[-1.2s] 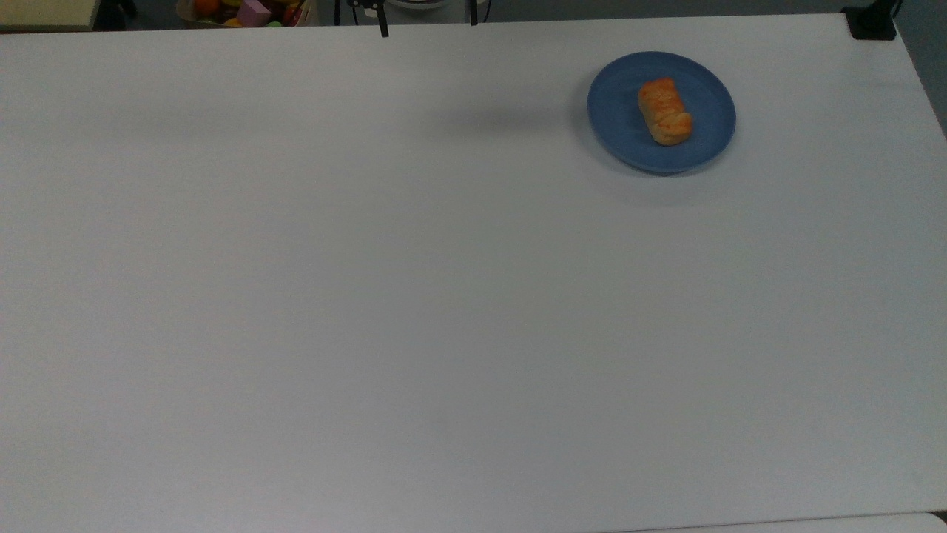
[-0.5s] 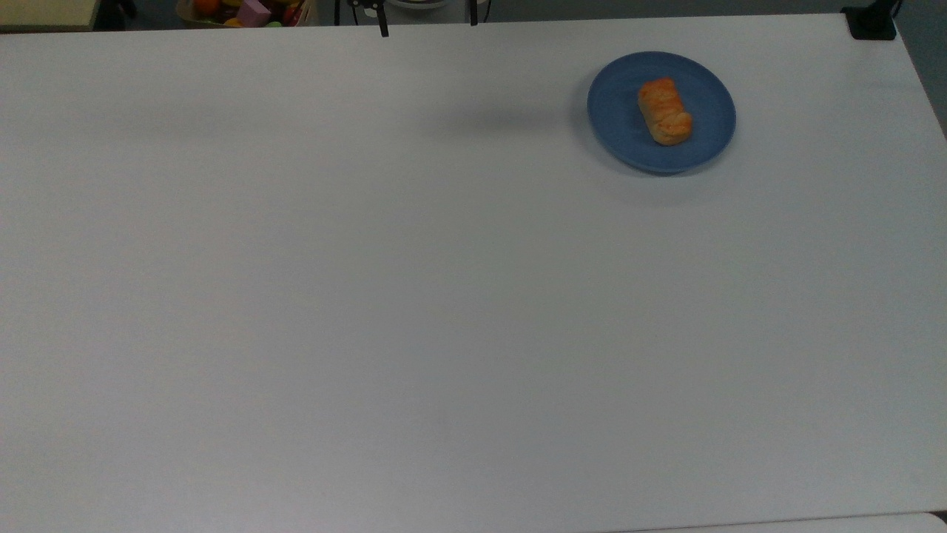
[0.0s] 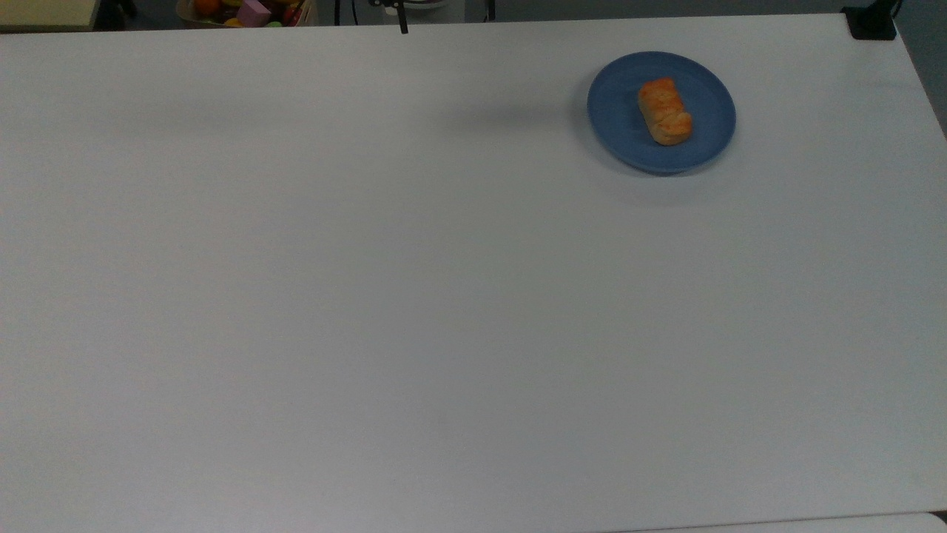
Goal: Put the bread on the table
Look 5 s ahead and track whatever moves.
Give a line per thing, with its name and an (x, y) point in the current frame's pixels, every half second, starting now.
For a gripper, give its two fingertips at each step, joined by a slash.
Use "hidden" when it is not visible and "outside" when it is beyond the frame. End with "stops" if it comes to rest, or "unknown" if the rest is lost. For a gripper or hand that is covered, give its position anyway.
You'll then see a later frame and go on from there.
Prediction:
golden bread piece: (666, 111) (666, 111) (666, 111) (666, 111) (666, 111) (666, 111) (665, 112) (669, 113) (692, 115) (712, 163) (715, 251)
black two-finger gripper: (404, 33)/(493, 21) outside outside outside (633, 62)/(695, 45) (633, 97)/(694, 86) (634, 114)/(684, 104) (650, 114)/(681, 103) (670, 118)/(703, 104) (687, 167)/(723, 149) (690, 255)/(725, 236)

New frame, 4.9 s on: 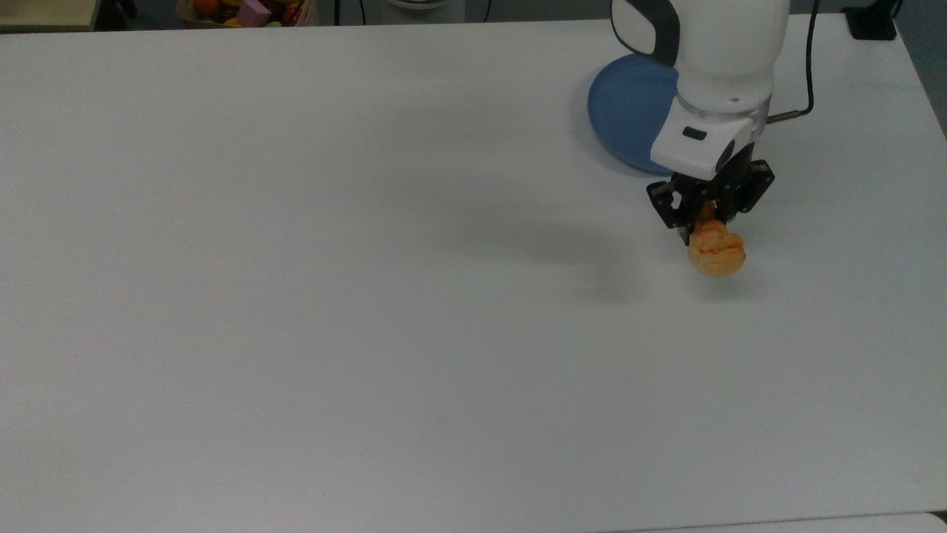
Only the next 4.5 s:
golden bread piece: (713, 240) (722, 287) (719, 303) stops
black two-finger gripper: (688, 244)/(724, 225) (697, 290)/(731, 272) (688, 302)/(743, 288) (688, 298)/(761, 282) (662, 222)/(741, 209) (562, 59)/(651, 58) outside outside (368, 24)/(462, 16) (368, 27)/(463, 20)

